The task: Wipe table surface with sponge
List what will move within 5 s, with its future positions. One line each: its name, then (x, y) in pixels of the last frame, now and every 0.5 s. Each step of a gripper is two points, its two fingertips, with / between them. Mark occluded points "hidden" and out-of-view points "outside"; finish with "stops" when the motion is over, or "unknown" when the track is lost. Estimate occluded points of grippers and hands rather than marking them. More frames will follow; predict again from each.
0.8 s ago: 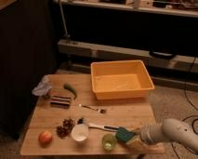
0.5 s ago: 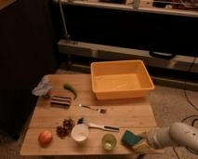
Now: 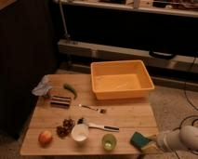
green scrub sponge: (140, 142) (146, 136) (146, 129) (146, 123) (143, 118) (138, 114) (133, 114) (127, 119) (122, 125) (124, 133) (131, 137)
robot's right gripper: (144, 141)/(144, 140) (149, 137)/(150, 136) (149, 129)/(150, 128) (149, 124)/(149, 123) (146, 118)/(146, 117) (141, 115)/(142, 114) (136, 114)/(136, 113) (128, 118)/(129, 117) (125, 125)/(126, 123) (128, 132)/(128, 131) (136, 139)/(137, 138)

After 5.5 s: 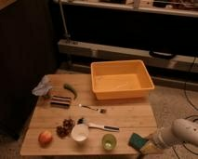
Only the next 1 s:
green scrub sponge: (138, 142) (141, 136) (144, 129)
robot's right gripper: (142, 142)/(142, 141) (148, 137)/(148, 136) (148, 129)/(148, 128)

